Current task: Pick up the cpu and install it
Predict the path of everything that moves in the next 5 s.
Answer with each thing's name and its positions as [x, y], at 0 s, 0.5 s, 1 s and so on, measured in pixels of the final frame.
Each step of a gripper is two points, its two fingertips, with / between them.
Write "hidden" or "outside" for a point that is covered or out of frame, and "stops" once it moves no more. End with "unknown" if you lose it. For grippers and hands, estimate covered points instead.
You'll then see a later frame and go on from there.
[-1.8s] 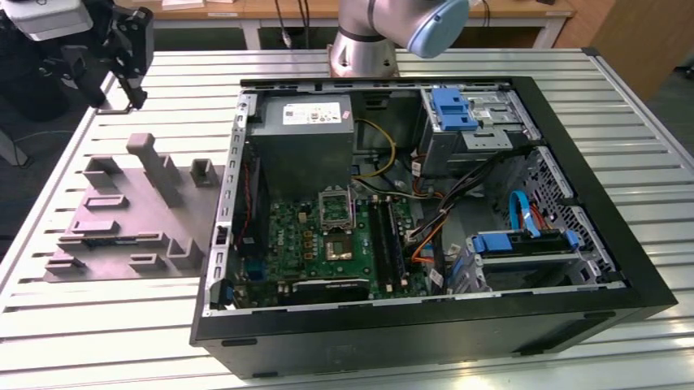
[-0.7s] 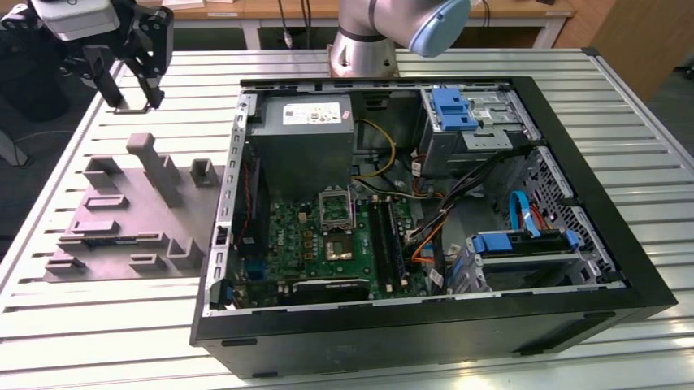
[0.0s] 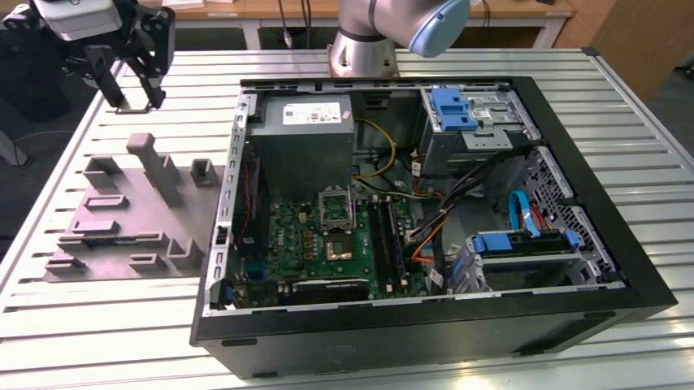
square silver CPU: [132, 104] [135, 104] [137, 104] [137, 105] [139, 107] [143, 107] [148, 107] [152, 106] [154, 106] stops
gripper: [158, 111]/[123, 113] [162, 111]/[128, 112] [163, 111]/[128, 112] [162, 113]/[127, 114] [164, 113]/[129, 114] [170, 113]/[135, 114] [174, 113]/[139, 114] [177, 113]/[142, 114] [180, 113]/[145, 114] stops

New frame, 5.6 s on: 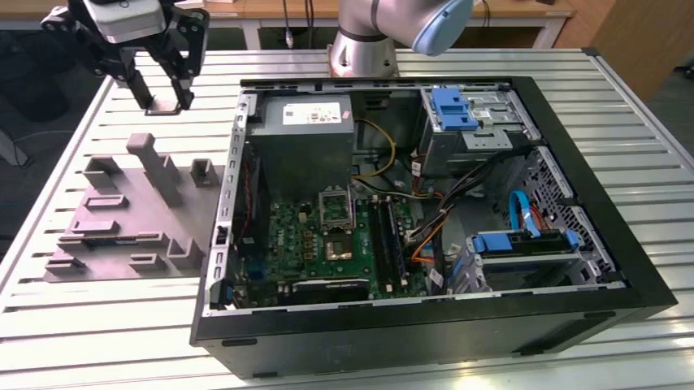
square silver CPU: [162, 106] [163, 106] [165, 106] [166, 106] [167, 106] [168, 106] [169, 106] [179, 105] [179, 105] [183, 105] [189, 105]
gripper: [187, 112]/[152, 113] [188, 112]/[153, 113] [189, 112]/[155, 113] [191, 112]/[156, 113] [191, 112]/[157, 113] [193, 112]/[158, 113] [194, 112]/[159, 113] [202, 111]/[168, 112] [202, 111]/[168, 112] [205, 111]/[170, 112] [212, 111]/[178, 112]

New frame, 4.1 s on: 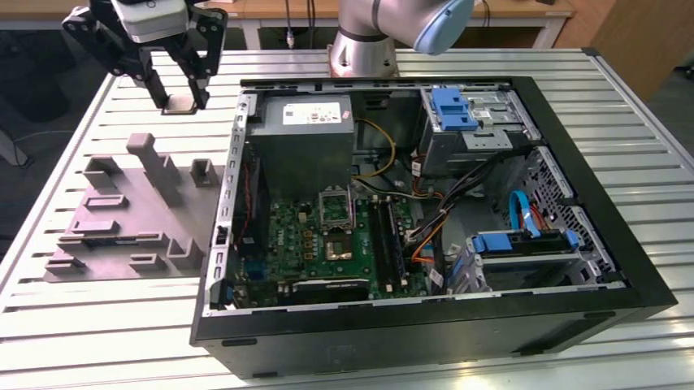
square silver CPU: [179, 105] [184, 105] [190, 105] [194, 105] [194, 105] [194, 105] [198, 105] [201, 105] stops
gripper: [202, 111]/[168, 112] [206, 111]/[172, 112] [214, 111]/[179, 112] [217, 111]/[183, 112] [218, 111]/[183, 112] [218, 111]/[183, 112] [221, 110]/[186, 111] [226, 110]/[192, 111] stops

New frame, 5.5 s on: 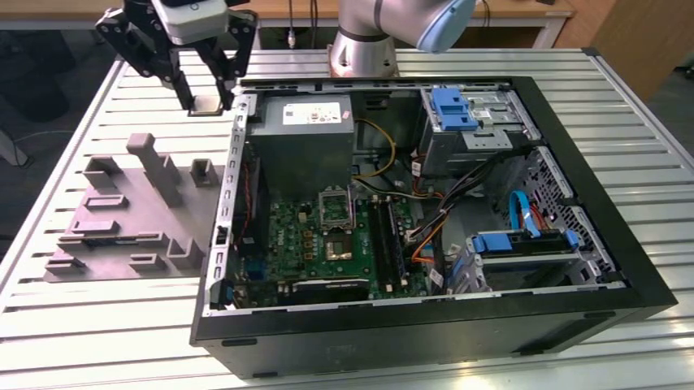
square silver CPU: [205, 107] [210, 107] [217, 106] [226, 106] [232, 107] [236, 107] [238, 107] [239, 107] [241, 107] [244, 107] [251, 107]
gripper: [228, 112]/[194, 113] [233, 112]/[199, 113] [240, 111]/[206, 112] [249, 111]/[215, 112] [256, 111]/[222, 112] [257, 113]/[223, 114] [257, 113]/[223, 114] [257, 113]/[223, 114] [260, 113]/[225, 114] [266, 113]/[231, 114] [273, 112]/[239, 113]

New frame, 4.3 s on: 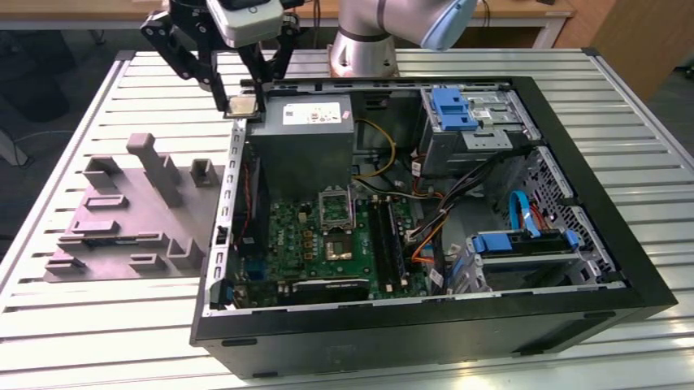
square silver CPU: [242, 107] [248, 107] [255, 107] [262, 107] [265, 107] [266, 107] [266, 107] [268, 109] [272, 110] [281, 110] [290, 110]
gripper: [263, 113]/[229, 114] [270, 112]/[236, 113] [278, 112]/[243, 113] [284, 112]/[249, 113] [286, 111]/[252, 113] [286, 111]/[252, 113] [286, 112]/[252, 113] [286, 115]/[252, 116] [294, 115]/[260, 116] [305, 115]/[270, 115] [312, 114]/[278, 115]

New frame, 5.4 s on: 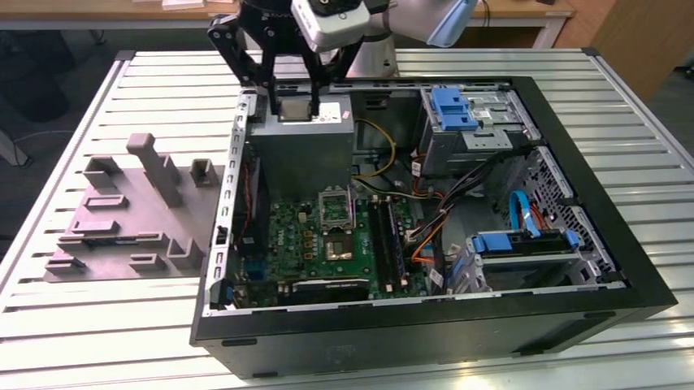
square silver CPU: [295, 112] [296, 112] [296, 113] [296, 113] [301, 113] [310, 112] [319, 112] stops
gripper: [315, 115]/[281, 116] [316, 116]/[282, 117] [316, 117]/[282, 117] [316, 117]/[282, 117] [320, 117]/[285, 117] [332, 116]/[297, 117] [339, 115]/[305, 116] stops

